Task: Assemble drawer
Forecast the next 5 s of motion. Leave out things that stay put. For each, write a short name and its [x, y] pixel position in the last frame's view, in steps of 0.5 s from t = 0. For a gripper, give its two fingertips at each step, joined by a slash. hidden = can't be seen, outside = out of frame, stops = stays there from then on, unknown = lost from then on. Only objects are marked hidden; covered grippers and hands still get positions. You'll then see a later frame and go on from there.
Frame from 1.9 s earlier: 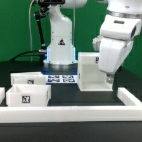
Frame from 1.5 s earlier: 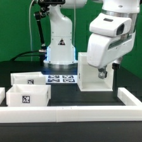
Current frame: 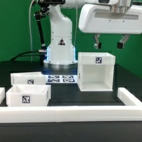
white drawer housing box: [96, 71] [96, 71] [96, 71] [96, 71] [95, 72] [95, 72] [92, 73] [91, 76] [92, 79] [93, 82] [93, 83]
gripper: [100, 48]/[118, 48] [99, 47]/[117, 47] [100, 52]/[117, 52] [101, 59]/[117, 59] [106, 59]/[112, 59] [109, 59]/[110, 59] [107, 59]/[108, 59] [103, 63]/[104, 63] [102, 66]/[103, 66] [110, 69]/[112, 69] [111, 69]/[113, 69]

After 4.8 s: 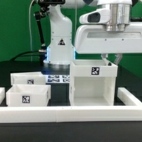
white drawer housing box: [93, 84] [93, 83] [94, 81] [99, 81] [104, 82] [109, 82] [112, 84] [115, 86] [115, 86] [115, 86] [114, 86]
gripper: [111, 69]/[112, 69] [112, 69]/[114, 69] [111, 68]/[112, 69] [115, 68]/[116, 68] [112, 70]/[113, 70] [114, 71]/[114, 72] [118, 74]/[118, 74] [121, 76]/[121, 76] [119, 75]/[124, 76] [109, 67]/[127, 67] [105, 66]/[124, 64]

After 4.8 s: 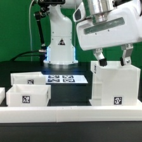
white drawer housing box: [115, 86] [112, 86] [110, 86] stops
gripper: [105, 65]/[124, 64] [98, 62]/[123, 59] [94, 59]/[121, 54] [81, 58]/[107, 54] [47, 66]/[71, 62] [44, 71]/[68, 69] [42, 81]/[64, 79] [38, 86]/[60, 85] [36, 94]/[58, 92] [36, 99]/[59, 98] [40, 99]/[55, 98]

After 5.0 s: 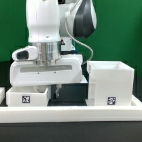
white drawer tray with knob: [29, 96] [31, 96] [38, 96] [46, 95] [53, 95] [61, 95] [68, 96] [71, 98] [69, 98] [71, 97] [76, 97]
gripper: [40, 99]/[55, 98] [48, 99]/[49, 99] [53, 96]/[54, 96] [53, 94]/[55, 94] [58, 94]/[59, 94] [57, 94]/[57, 94] [60, 94]/[60, 94] [62, 95]/[62, 95] [61, 96]/[62, 95] [63, 96]/[63, 95] [65, 97]/[65, 96]

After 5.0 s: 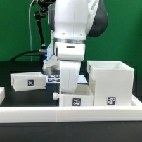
white drawer housing box: [110, 86] [111, 86] [113, 86] [113, 86] stops
white drawer tray with knob: [76, 97] [77, 97] [79, 97] [81, 97] [82, 98] [84, 98] [85, 98] [86, 99] [88, 99] stops
gripper: [65, 97]/[65, 96] [66, 97]/[66, 96] [69, 96]/[69, 96] [70, 97]/[70, 96] [71, 97]/[71, 97] [74, 97]/[73, 97] [74, 97]/[74, 96] [78, 98]/[78, 97] [77, 99]/[76, 96] [80, 96]/[78, 89] [67, 87]/[66, 81]

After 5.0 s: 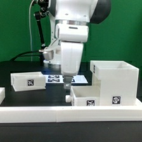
white drawer tray with knob: [88, 99] [88, 99] [88, 99] [91, 99] [95, 98] [98, 98] [109, 98] stops
gripper: [67, 87]/[66, 81] [59, 91]/[59, 84] [61, 103]/[60, 94] [73, 105]/[72, 96] [75, 106]/[73, 96] [78, 105]/[75, 97] [89, 105]/[83, 97] [87, 106]/[82, 97] [60, 97]/[60, 90] [50, 82]/[53, 78] [48, 83]/[56, 79]

